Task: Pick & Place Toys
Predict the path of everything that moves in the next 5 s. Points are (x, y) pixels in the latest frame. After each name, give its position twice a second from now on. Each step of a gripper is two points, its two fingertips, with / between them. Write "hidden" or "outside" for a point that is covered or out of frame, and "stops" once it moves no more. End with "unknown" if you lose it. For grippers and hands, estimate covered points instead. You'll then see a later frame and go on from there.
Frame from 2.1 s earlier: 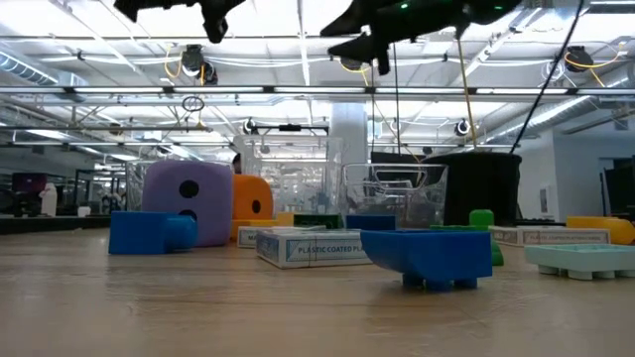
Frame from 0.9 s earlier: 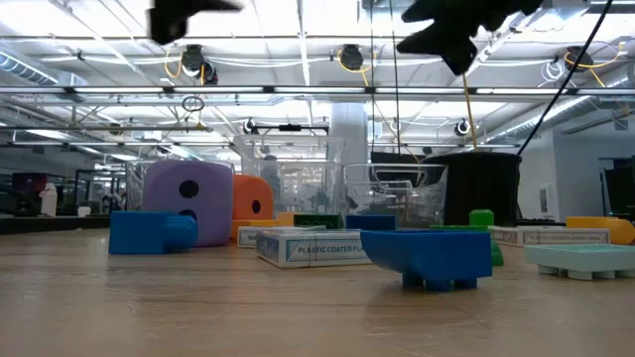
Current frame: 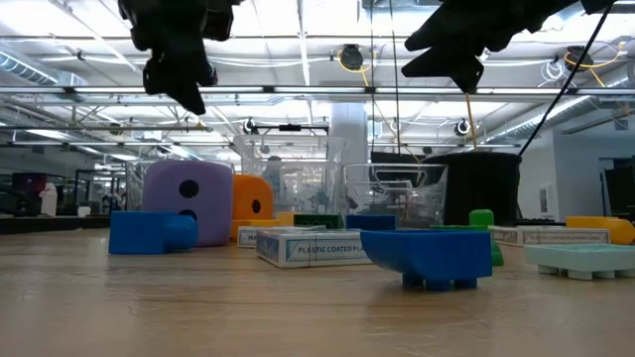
robot's left gripper: (204, 115)/(211, 88) (213, 115)/(218, 90) (210, 119)/(210, 77) (197, 154)/(195, 124) (195, 175)/(192, 156) (186, 177)/(186, 155) (183, 175)/(183, 151) (200, 158)/(200, 136) (189, 177)/(198, 159) (193, 189)/(200, 169) (196, 188)/(203, 170)
robot's right gripper: (404, 49)/(402, 72) (404, 49)/(402, 72) (401, 52)/(401, 74) (401, 53)/(401, 74) (401, 54)/(401, 75) (401, 54)/(401, 76) (397, 60)/(398, 80) stops

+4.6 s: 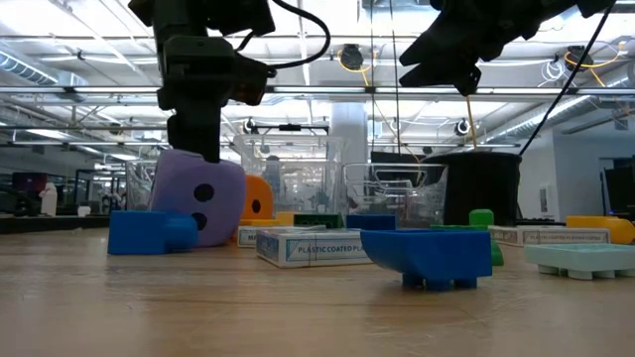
purple foam die: (196, 199) (196, 198) (198, 198) (165, 191) (172, 169) (180, 147) (188, 126) (195, 127) (200, 162) (200, 181) (200, 186)
blue single-stud block: (152, 233) (152, 233) (152, 233) (141, 234) stops
robot's left gripper: (198, 188)/(205, 168) (193, 189)/(200, 171) (190, 186)/(191, 172) (180, 162)/(180, 150) (179, 135)/(179, 123) (189, 63)/(191, 54) (190, 66)/(194, 62) (196, 115)/(203, 115) (204, 150)/(211, 152) (203, 165)/(209, 168) (205, 170)/(211, 173)
robot's right gripper: (399, 64)/(400, 83) (399, 64)/(400, 84) (399, 64)/(400, 84) (399, 64)/(400, 83) (399, 63)/(400, 83) (399, 63)/(400, 83) (399, 63)/(400, 83) (394, 71)/(396, 88) (389, 78)/(394, 94) (391, 84)/(396, 99) (393, 88)/(398, 102)

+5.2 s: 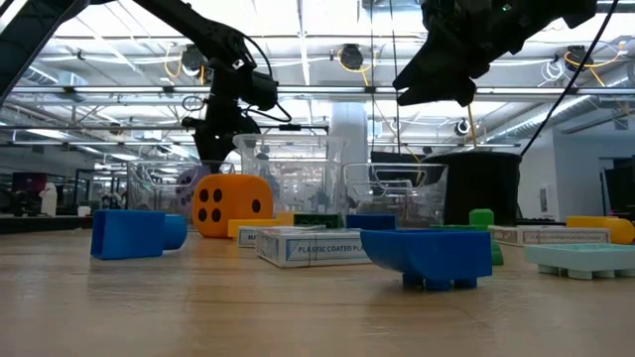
purple foam die: (200, 188) (202, 193) (204, 198) stops
robot's left gripper: (205, 170)/(211, 173) (206, 170)/(212, 174) (203, 169)/(215, 175) (205, 169)/(217, 174) (214, 149)/(226, 151) (274, 22)/(280, 3) outside outside outside outside outside
robot's right gripper: (393, 88)/(398, 102) (393, 88)/(398, 102) (393, 88)/(398, 102) (393, 88)/(398, 102) (393, 87)/(398, 102) (383, 73)/(388, 90) stops

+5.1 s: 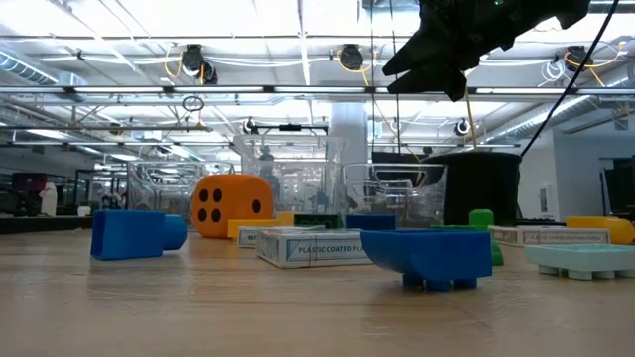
robot's left gripper: outside outside outside outside outside outside (260, 11)/outside (269, 5)/outside (268, 6)/outside (267, 12)/outside (267, 13)/outside
robot's right gripper: (383, 73)/(388, 90) (378, 64)/(384, 83) (361, 2)/(366, 28) (361, 6)/(366, 29) (375, 30)/(386, 43) (374, 45)/(386, 57) (383, 62)/(393, 76) (509, 124)/(503, 130) (559, 164)/(551, 171) (562, 194)/(542, 199) (565, 223)/(537, 219)

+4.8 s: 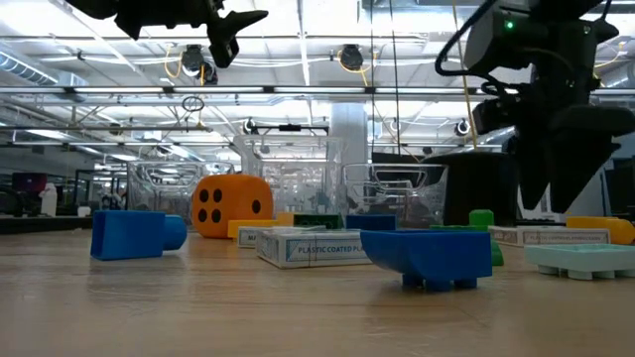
red and white playing card box: (549, 237) (549, 235) (548, 237) (544, 236) (542, 236) (529, 228) (507, 216) (432, 116) (370, 24) (337, 15) (335, 42)
robot's left gripper: (267, 13)/outside (267, 14)/outside (261, 27)/outside (261, 27)/outside (261, 27)/outside (261, 26)/outside (262, 26)/outside (268, 19)/outside (271, 9)/outside (275, 10)/outside (278, 7)/outside
robot's right gripper: (559, 212)/(533, 209) (564, 233)/(537, 226) (550, 232)/(529, 224) (546, 235)/(531, 231) (544, 236)/(536, 236) (534, 235)/(528, 234) (498, 215)/(505, 223) (406, 98)/(416, 124) (361, 7)/(379, 27) (317, 1)/(339, 13) (328, 47)/(351, 52)

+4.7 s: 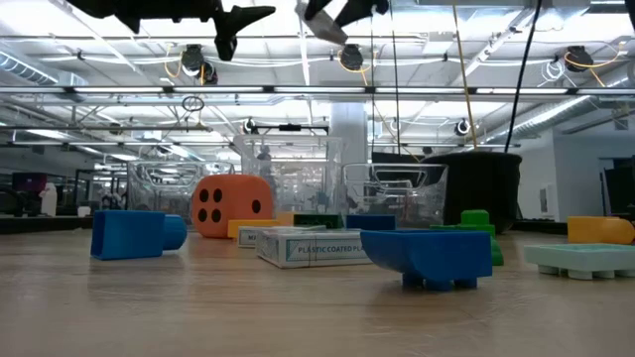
red and white playing card box: (321, 23) (344, 55) (363, 93) (367, 143) (382, 156) (384, 169) (387, 181) (394, 188) (406, 188) (395, 192) (391, 200)
clear plastic bin: (395, 196) (395, 196) (395, 196) (395, 196) (395, 196) (395, 196) (395, 196) (400, 197) (412, 197) stops
black bucket: (471, 192) (471, 192) (471, 192) (471, 192) (471, 192) (472, 192) (473, 192) (477, 192) (487, 192) stops
robot's left gripper: (276, 8)/outside (279, 7)/outside outside (226, 9)/outside (226, 11)/outside (227, 14)/outside (227, 19)/outside (227, 19)/outside (227, 20)/outside (229, 24)/(228, 2) (229, 25)/(228, 2)
robot's right gripper: (314, 24)/(337, 32) (337, 56)/(361, 60) (347, 95)/(373, 99) (355, 142)/(381, 144) (370, 157)/(396, 158) (369, 179)/(395, 181) (372, 185)/(398, 186) (381, 187)/(407, 188) (394, 189)/(419, 187) (371, 184)/(398, 187) (370, 196)/(397, 199)

